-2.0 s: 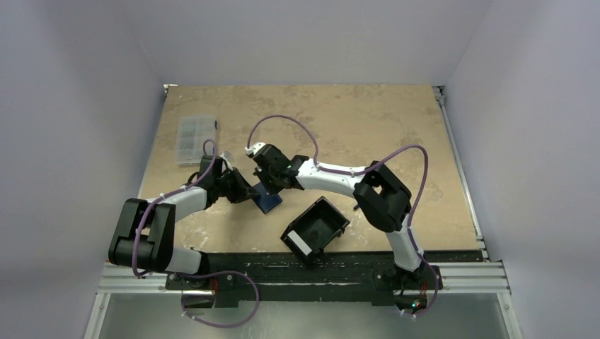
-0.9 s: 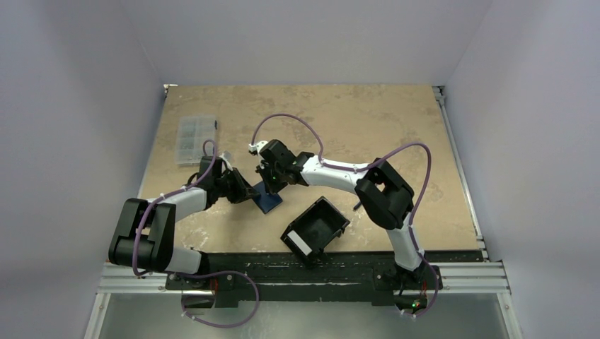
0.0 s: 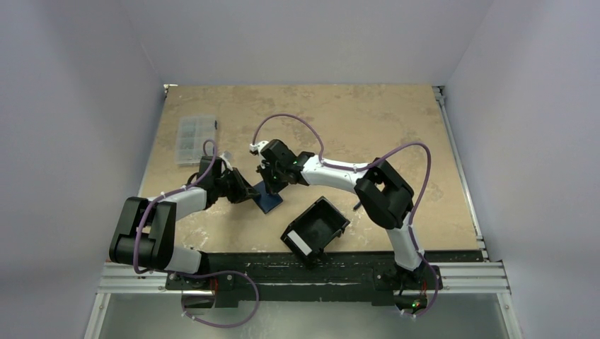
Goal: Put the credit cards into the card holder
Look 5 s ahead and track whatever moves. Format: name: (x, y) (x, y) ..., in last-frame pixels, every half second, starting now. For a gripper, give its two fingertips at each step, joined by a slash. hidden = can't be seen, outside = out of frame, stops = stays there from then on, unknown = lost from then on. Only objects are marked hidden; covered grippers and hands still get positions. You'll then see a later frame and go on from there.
blue card holder: (266, 198) (266, 198) (266, 198) (266, 198) (266, 198) (266, 198) (266, 198) (266, 198) (265, 199) (264, 208) (264, 229)
robot's right gripper: (267, 192)/(267, 192) (265, 194)/(266, 193) (264, 194)/(267, 193) (264, 195)/(268, 193) (267, 194)/(268, 193) (266, 195)/(267, 195) (266, 197)/(267, 196) (265, 202)/(266, 201) (260, 205)/(264, 202) (249, 221)/(251, 219) (253, 232)/(257, 228)

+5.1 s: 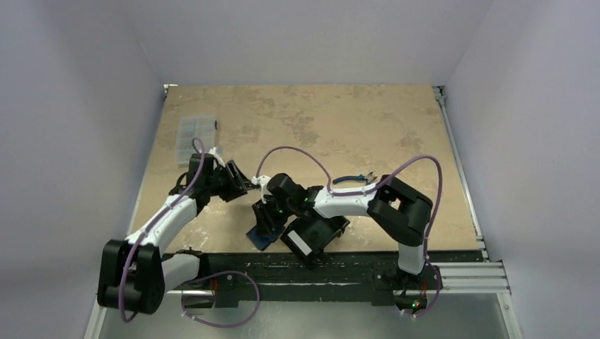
blue card holder: (264, 233) (271, 231) (272, 229) (275, 219) stops
robot's left gripper: (246, 192)/(255, 186) (246, 213)/(257, 205) (253, 227)/(262, 222) (265, 221)/(268, 218) (265, 214)/(269, 210) (269, 208)/(270, 207) stops
robot's right gripper: (257, 233)/(264, 227) (277, 221)/(288, 213) (283, 226)/(286, 225) (268, 182)/(274, 179) (285, 197)/(295, 192) (281, 217)/(291, 211) (278, 212)/(286, 207) (277, 211)/(283, 208) stops

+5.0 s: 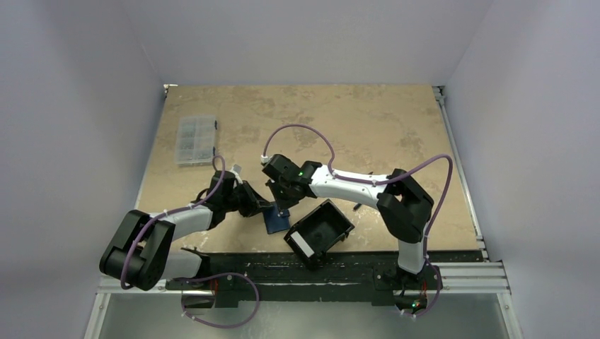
robot's right gripper: (280, 208)/(281, 208) (279, 212)/(287, 209) (277, 212)/(284, 209) (281, 212)/(281, 212) (281, 211)/(281, 211) (279, 211)/(279, 211) (280, 210)/(280, 210) (279, 211)/(279, 211) (277, 212)/(277, 212) (276, 217)/(276, 217) (274, 221)/(274, 221)

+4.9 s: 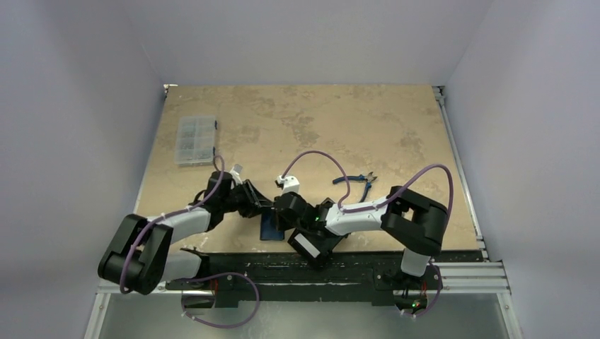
blue card holder: (273, 225) (278, 226) (280, 225) (278, 213) (276, 192) stops
robot's left gripper: (270, 207)/(274, 203) (257, 214)/(265, 209) (265, 234)/(272, 228) (274, 223)/(277, 220) (269, 199)/(273, 194) (265, 187)/(267, 185) (271, 186)/(271, 185) stops
robot's right gripper: (273, 221)/(273, 221) (279, 221)/(284, 218) (289, 211)/(293, 210) (271, 198)/(272, 198) (282, 168)/(287, 165) (282, 172)/(289, 166) (274, 187)/(280, 180) (273, 190)/(279, 183) (276, 188)/(280, 182) (276, 186)/(276, 186) (279, 184)/(279, 184)

